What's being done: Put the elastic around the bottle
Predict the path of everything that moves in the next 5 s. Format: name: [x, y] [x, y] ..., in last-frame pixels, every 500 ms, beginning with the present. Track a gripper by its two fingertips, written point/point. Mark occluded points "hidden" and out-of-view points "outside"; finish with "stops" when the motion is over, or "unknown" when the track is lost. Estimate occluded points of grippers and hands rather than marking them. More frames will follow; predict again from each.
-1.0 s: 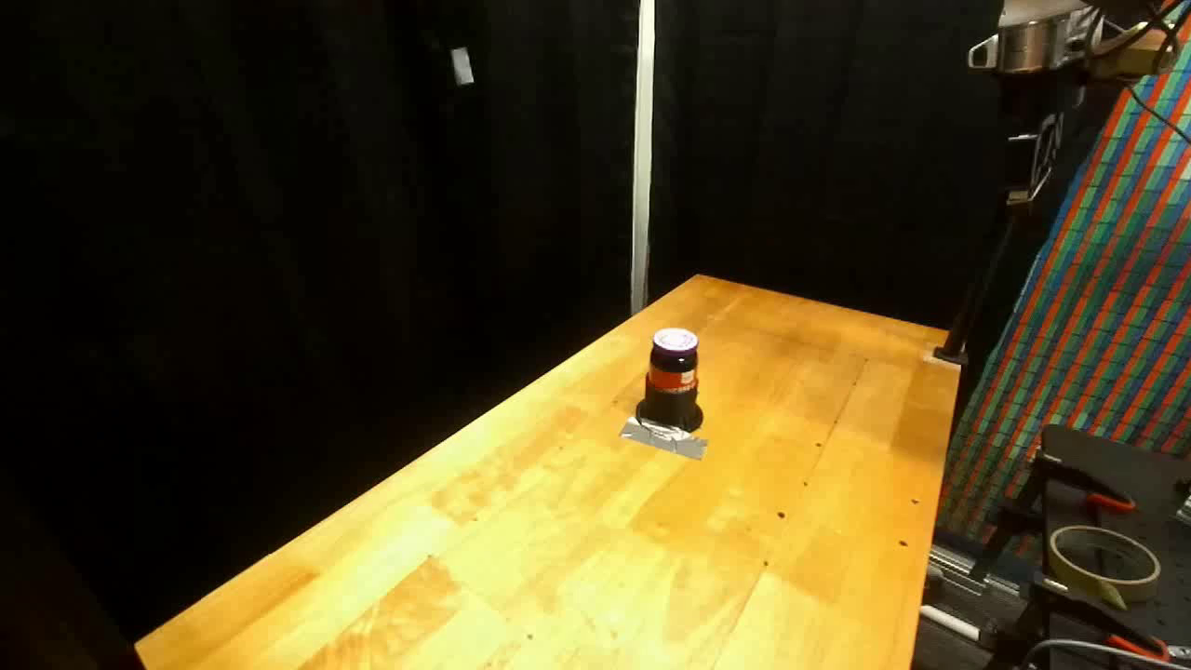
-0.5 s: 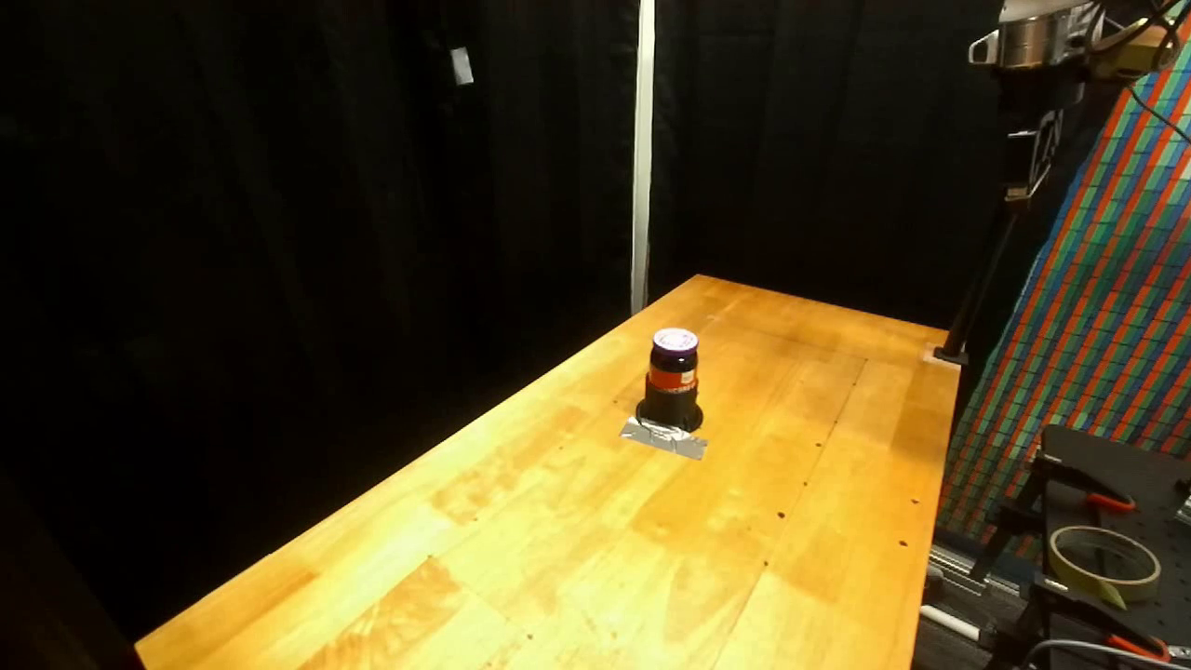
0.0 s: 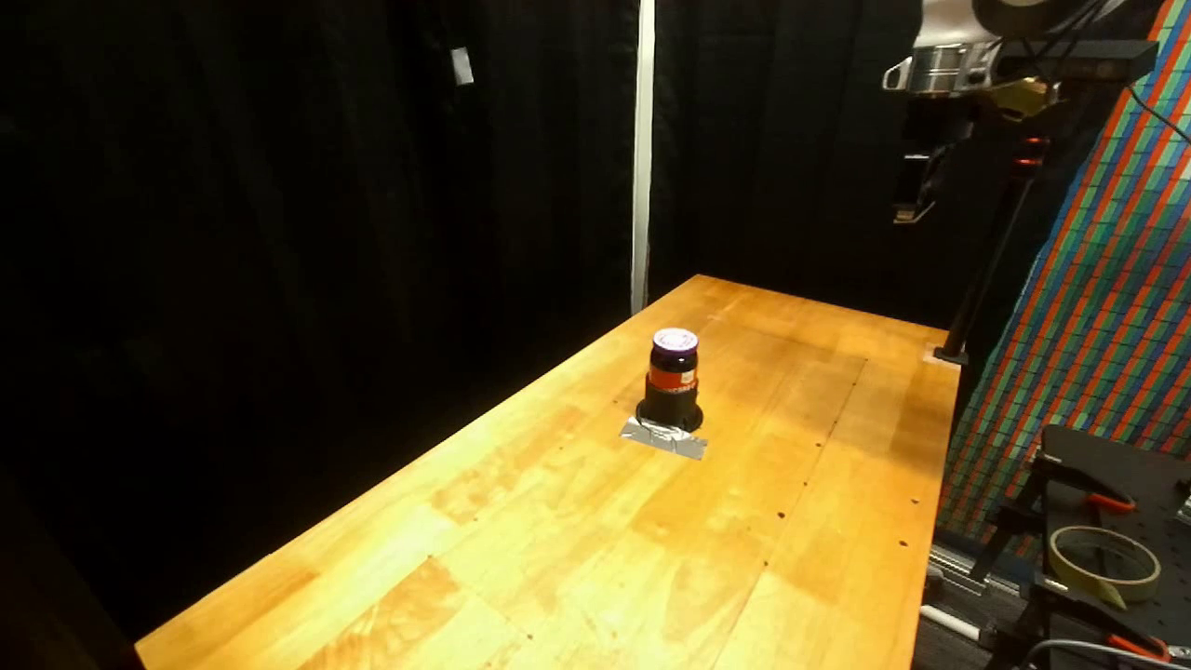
thin elastic band: [908, 220] [782, 260] [706, 297] [662, 321] [662, 337] [674, 346] [688, 360] [686, 362] [685, 362] [695, 358] [694, 356]
gripper: [922, 219]/[905, 235] [790, 265]/[776, 276] [715, 297]/[697, 309] [674, 315]/[654, 327] [673, 341]/[654, 358] [690, 347]/[676, 370] [710, 351]/[700, 378] [709, 352]/[698, 376] [707, 372]/[703, 380] [736, 372]/[732, 378] [741, 326]/[738, 331]

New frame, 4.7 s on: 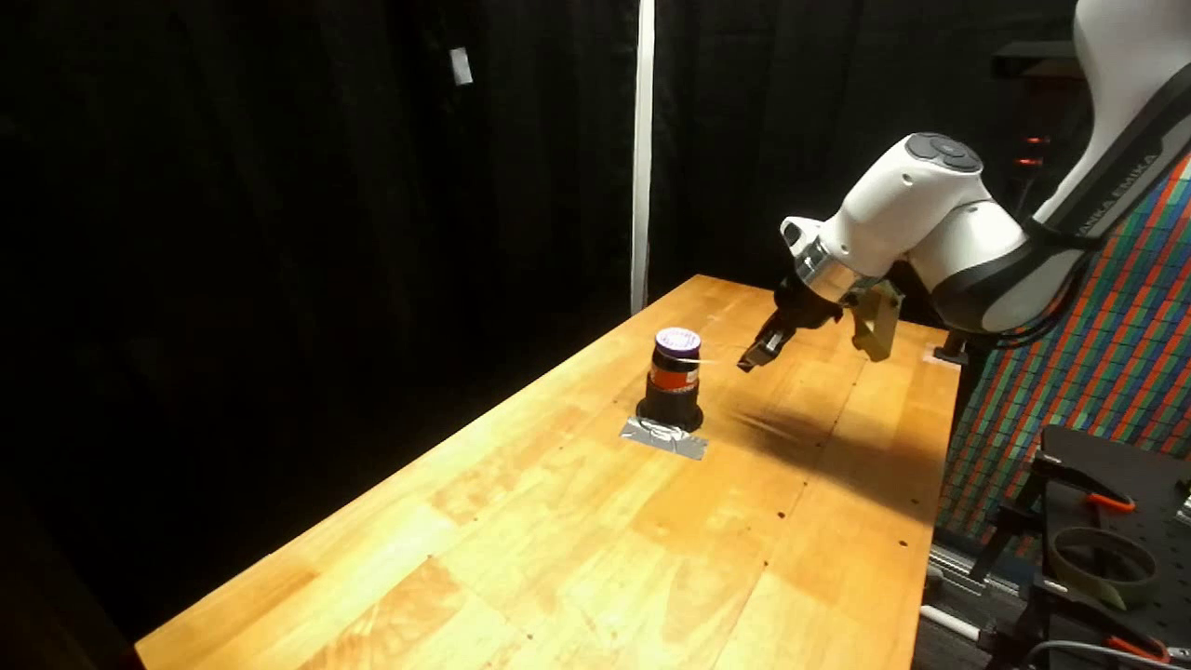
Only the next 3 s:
thin elastic band: [700, 357] [691, 356] [682, 355] stops
gripper: [745, 363]/[742, 370] [745, 330]/[742, 336] [765, 371]/[763, 378] [720, 341]/[718, 345] [743, 335]/[735, 348] [802, 310]/[786, 344] [840, 317]/[824, 356]

